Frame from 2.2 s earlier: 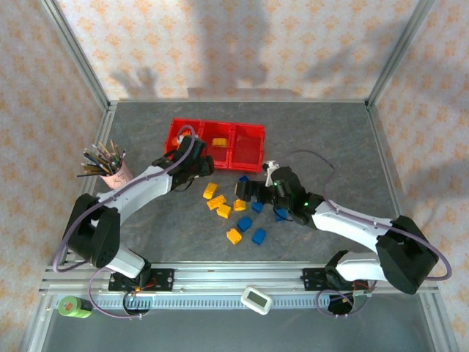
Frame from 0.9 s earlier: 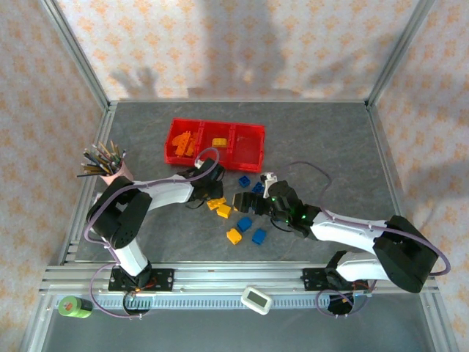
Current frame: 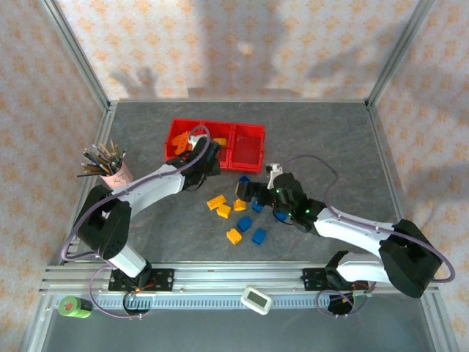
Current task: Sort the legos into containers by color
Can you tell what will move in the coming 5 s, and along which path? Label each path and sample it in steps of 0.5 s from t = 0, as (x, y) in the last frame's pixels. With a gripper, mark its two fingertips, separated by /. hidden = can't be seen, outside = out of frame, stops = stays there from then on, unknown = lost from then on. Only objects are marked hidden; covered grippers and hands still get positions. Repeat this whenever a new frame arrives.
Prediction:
yellow lego brick: (224, 210) (224, 210) (224, 210) (224, 210) (224, 210) hidden hidden hidden hidden (221, 153) hidden
robot's left gripper: (205, 163)/(212, 162) (209, 138)/(216, 136) (206, 140)/(218, 139) (206, 167)/(221, 167) (212, 197)/(228, 198) (216, 207)/(231, 209) (218, 207)/(228, 208) (212, 176)/(222, 176) (208, 143)/(217, 142) (206, 141)/(221, 140) (208, 159)/(224, 157)
robot's right gripper: (239, 186)/(259, 187) (240, 176)/(260, 179) (239, 172)/(260, 174) (241, 179)/(262, 181) (248, 197)/(269, 198) (251, 201)/(271, 202) (250, 201)/(271, 201) (246, 187)/(266, 188) (246, 180)/(267, 183) (247, 179)/(268, 183) (249, 184)/(270, 188)

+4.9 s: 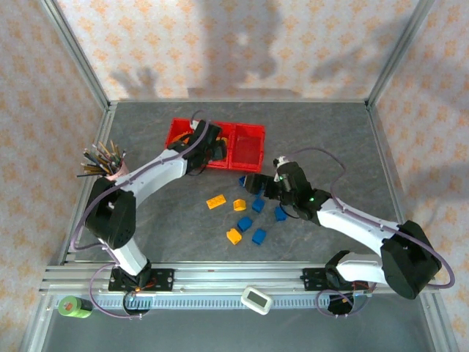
small yellow lego brick: (240, 205) (240, 205) (240, 205) hidden (240, 205) (242, 206) hidden hidden hidden hidden (222, 147)
robot's left gripper: (204, 150)/(220, 148) (220, 188)/(238, 187) (228, 198)/(247, 197) (232, 201)/(249, 201) (235, 201)/(250, 200) (234, 201)/(248, 200) (235, 203)/(247, 202) (235, 203)/(244, 203) (215, 177)/(224, 175) (206, 132)/(214, 129) (202, 138)/(217, 135)
robot's right gripper: (248, 181)/(269, 184) (254, 194)/(275, 197) (258, 197)/(279, 201) (259, 197)/(280, 201) (259, 198)/(280, 202) (259, 199)/(280, 203) (259, 199)/(279, 202) (258, 199)/(279, 203) (247, 187)/(266, 190) (240, 176)/(260, 179) (241, 176)/(261, 179)

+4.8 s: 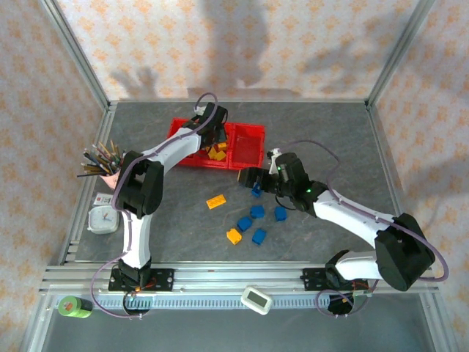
long yellow lego plate: (216, 202) (216, 202) (216, 202) hidden hidden hidden hidden hidden hidden hidden (213, 141)
robot's left gripper: (203, 136)/(218, 133) (202, 158)/(218, 156) (206, 188)/(224, 188) (208, 197)/(227, 198) (211, 203)/(225, 204) (214, 203)/(221, 203) (212, 189)/(219, 189) (208, 137)/(215, 136) (205, 137)/(219, 135) (207, 166)/(223, 165) (216, 216)/(234, 215)
robot's right gripper: (241, 175)/(260, 178) (239, 184)/(259, 186) (240, 200)/(261, 201) (242, 196)/(263, 197) (243, 196)/(263, 198) (244, 195)/(265, 197) (247, 190)/(268, 192) (247, 174)/(267, 178) (246, 172)/(267, 176) (249, 181)/(269, 183) (257, 206)/(276, 208)

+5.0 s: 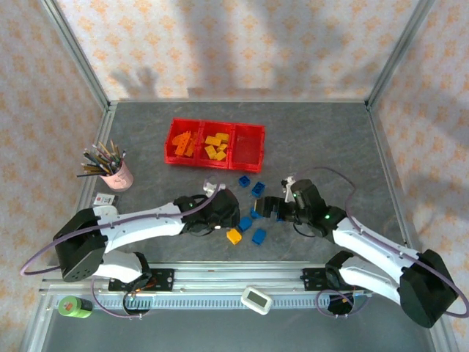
yellow lego brick: (234, 236) hidden hidden (236, 238) (232, 233) (227, 213) (221, 176) (216, 146) hidden (214, 143) (214, 143)
robot's left gripper: (216, 215)/(234, 215) (221, 234)/(242, 232) (228, 233)/(246, 232) (231, 232)/(242, 231) (232, 230)/(240, 229) (212, 193)/(220, 191) (203, 134)/(212, 131) (204, 133)/(219, 130) (194, 154)/(215, 149) (181, 180)/(204, 172) (181, 184)/(204, 174)
robot's right gripper: (257, 205)/(276, 208) (259, 210)/(279, 213) (260, 211)/(279, 213) (260, 210)/(279, 213) (260, 210)/(279, 213) (252, 192)/(271, 195) (250, 174)/(270, 179) (248, 170)/(269, 173) (243, 175)/(267, 176) (231, 181)/(252, 175) (236, 181)/(252, 176)

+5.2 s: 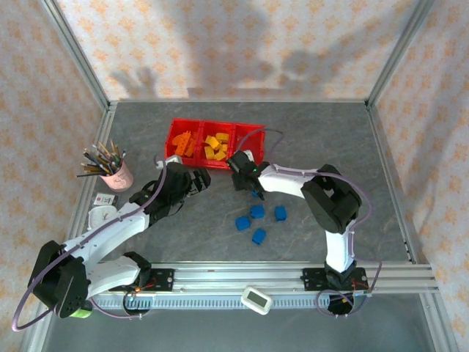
blue lego brick: (258, 189) (258, 192) (258, 192) (258, 192) (258, 192) (258, 192) hidden hidden hidden (243, 150) (242, 151)
robot's left gripper: (182, 184)/(204, 175) (182, 185)/(204, 175) (186, 175)/(208, 165) (191, 166)/(214, 156) (190, 169)/(213, 161) (198, 188)/(220, 182) (200, 189)/(221, 181) (200, 191)/(221, 184) (198, 182)/(221, 176) (190, 168)/(213, 162) (190, 164)/(213, 158)
robot's right gripper: (240, 181)/(254, 177) (239, 180)/(245, 177) (239, 154)/(246, 153) (238, 144)/(251, 142) (249, 156)/(267, 155) (257, 179)/(277, 181) (251, 188)/(269, 190) (253, 188)/(262, 189) (246, 169)/(253, 169) (242, 143)/(250, 143) (238, 141)/(251, 141)

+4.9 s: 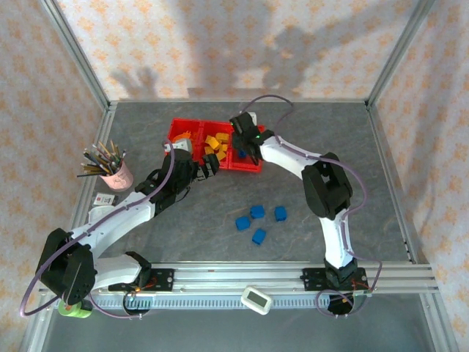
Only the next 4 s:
blue lego brick: (280, 213) (280, 213) (280, 213) hidden hidden hidden hidden (243, 142) (243, 142)
robot's left gripper: (190, 165)/(213, 158) (193, 172)/(216, 167) (209, 189)/(231, 186) (213, 194)/(235, 191) (213, 195)/(235, 191) (212, 188)/(234, 183) (195, 168)/(218, 161) stops
robot's right gripper: (237, 139)/(249, 139) (254, 156)/(271, 157) (270, 193)/(289, 195) (270, 209)/(288, 211) (274, 209)/(284, 210) (269, 193)/(276, 194) (245, 150)/(252, 150) (239, 131)/(251, 131) (246, 141)/(262, 140)

